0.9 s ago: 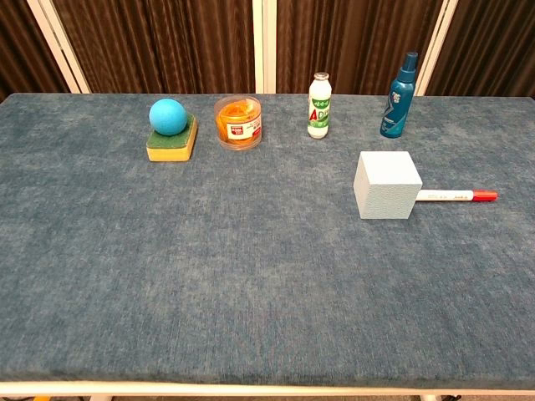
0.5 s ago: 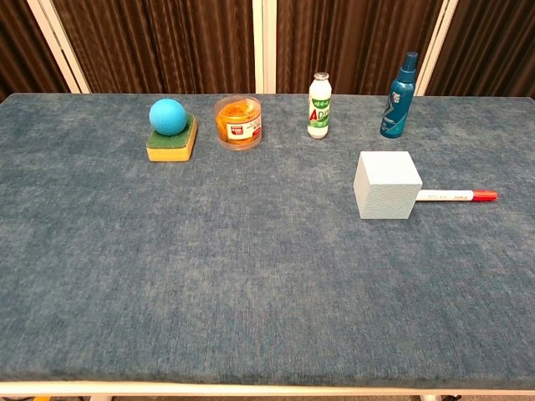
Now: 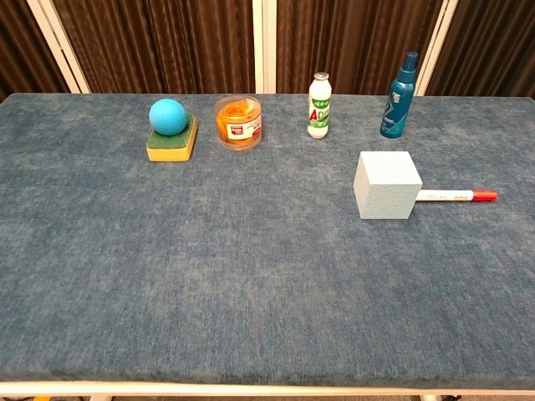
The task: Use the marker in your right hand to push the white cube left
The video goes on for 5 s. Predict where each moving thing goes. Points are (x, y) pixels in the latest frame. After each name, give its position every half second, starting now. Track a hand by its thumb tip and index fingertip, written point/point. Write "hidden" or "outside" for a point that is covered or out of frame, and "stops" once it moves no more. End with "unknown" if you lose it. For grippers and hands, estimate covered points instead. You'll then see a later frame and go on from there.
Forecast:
white cube: (387, 185) (387, 185) (387, 185) (387, 185) (386, 185) (386, 185) (339, 188) (277, 195) (268, 199) (225, 202) (195, 202)
white marker with red cap: (453, 195) (453, 195) (453, 195) (452, 196) (459, 191) (467, 182) (414, 180) (353, 181) (359, 191) (311, 200) (322, 192)
right robot hand: outside (499, 199)/(478, 168) (474, 203)/(468, 181) (460, 205)/(463, 189) (466, 199)/(471, 184) (476, 190)/(481, 175) (423, 187)/(427, 173) (362, 187)/(367, 175) (371, 198)/(377, 184) (323, 206)/(328, 193) (334, 197)/(339, 183)

